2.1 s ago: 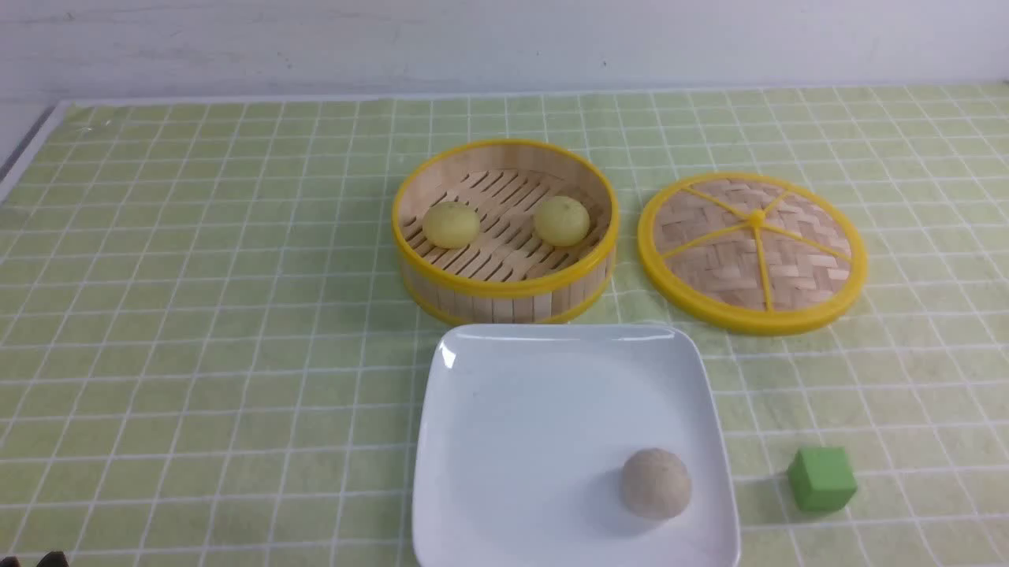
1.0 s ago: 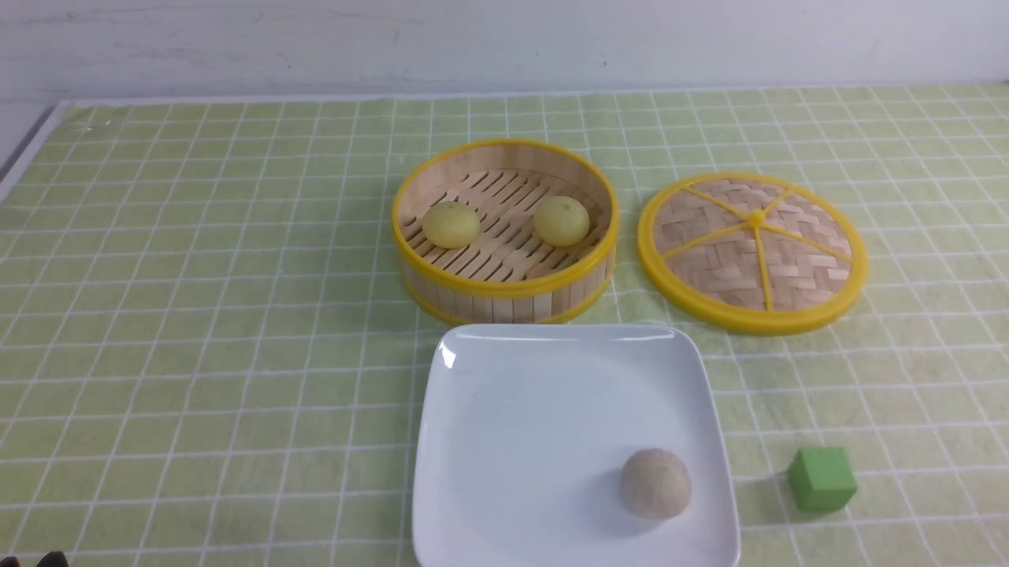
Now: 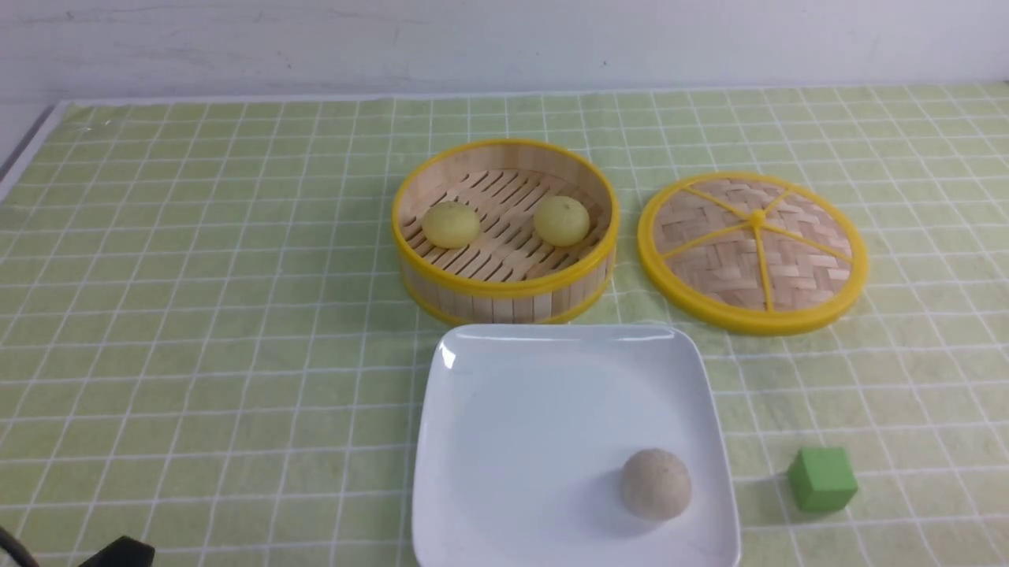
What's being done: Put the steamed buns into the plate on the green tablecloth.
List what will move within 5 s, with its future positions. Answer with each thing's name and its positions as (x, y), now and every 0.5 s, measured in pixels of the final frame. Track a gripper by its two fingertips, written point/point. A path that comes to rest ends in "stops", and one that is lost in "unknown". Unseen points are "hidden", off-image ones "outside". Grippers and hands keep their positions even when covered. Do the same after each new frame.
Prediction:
yellow steamed bun: (561, 221) (561, 221) (561, 221) (561, 221) (561, 221) (595, 285) (628, 349) (636, 396) (631, 417) stops
robot's left gripper: outside/(130, 552) (87, 520)/(87, 520) (156, 551)/(157, 551) (147, 554)/(185, 539) (140, 557)/(192, 536) outside/(191, 565) outside/(191, 565) (135, 559)/(188, 539) (124, 521)/(177, 503) (193, 360)/(193, 360) (423, 207)/(439, 204)
robot's right gripper: outside outside (887, 491)/(889, 491) (605, 266)/(625, 262) (542, 198)/(577, 191) (557, 203)/(560, 203) (655, 216)/(658, 216) (618, 396)/(647, 388) (735, 313)/(778, 295) outside outside

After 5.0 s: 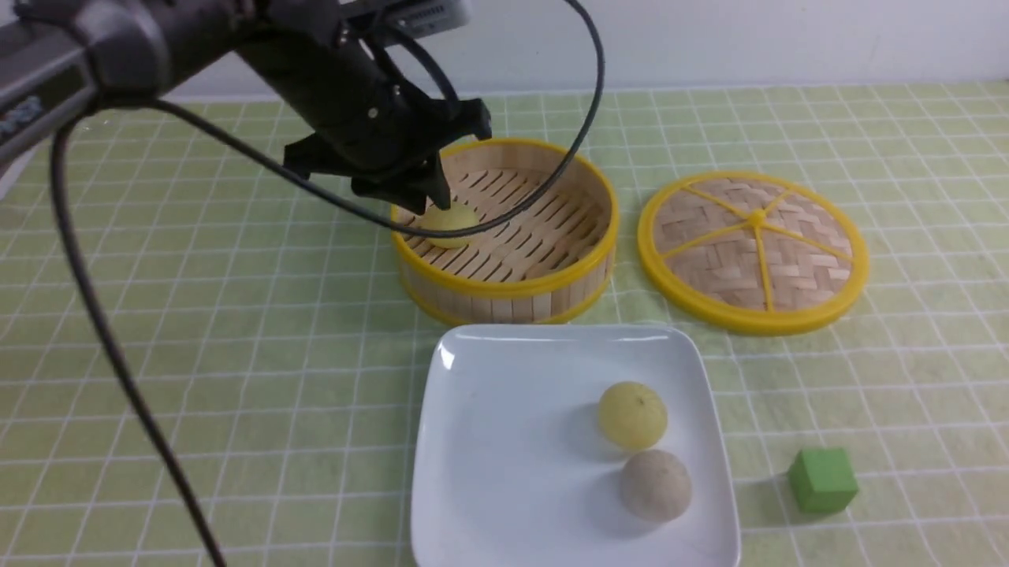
yellow steamed bun: (451, 225) (452, 225) (457, 220) (476, 252) (512, 361) (525, 440) (515, 444) stops
robot's left gripper: (424, 205)/(442, 202) (426, 212)/(466, 213) (446, 233)/(460, 234) (443, 87)/(446, 87) (520, 419)/(524, 420) (498, 404)/(552, 421) (491, 365)/(556, 386) (490, 366)/(555, 387) (519, 354)/(520, 354) (490, 228)/(490, 228) (299, 236)/(300, 236)

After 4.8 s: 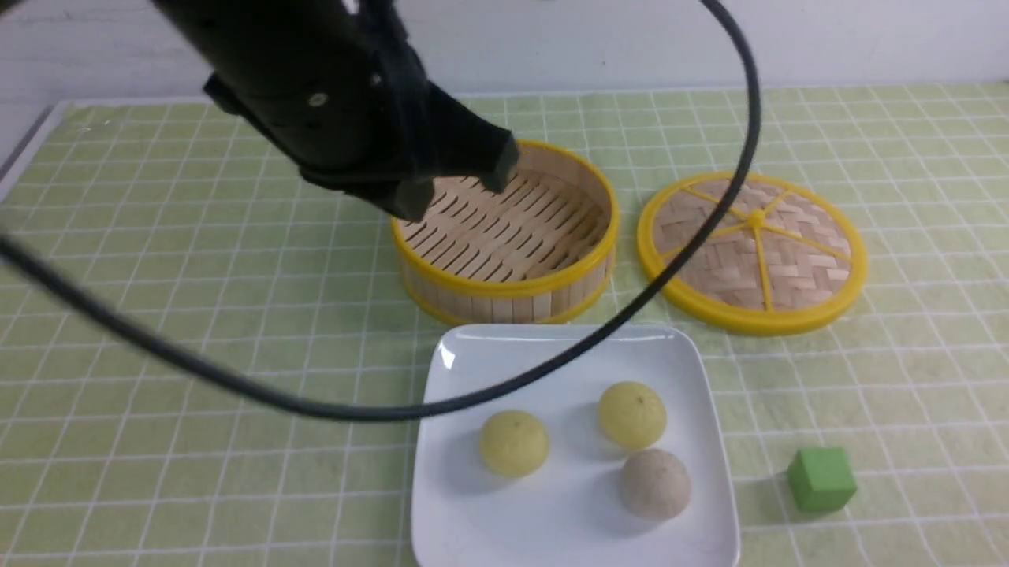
robot's left gripper: (414, 200)/(415, 200) (172, 315)/(173, 316) (78, 381)/(81, 382) (64, 370)/(68, 371) (102, 519)/(105, 519) (210, 458)/(213, 459) (169, 484)/(175, 485) outside stops

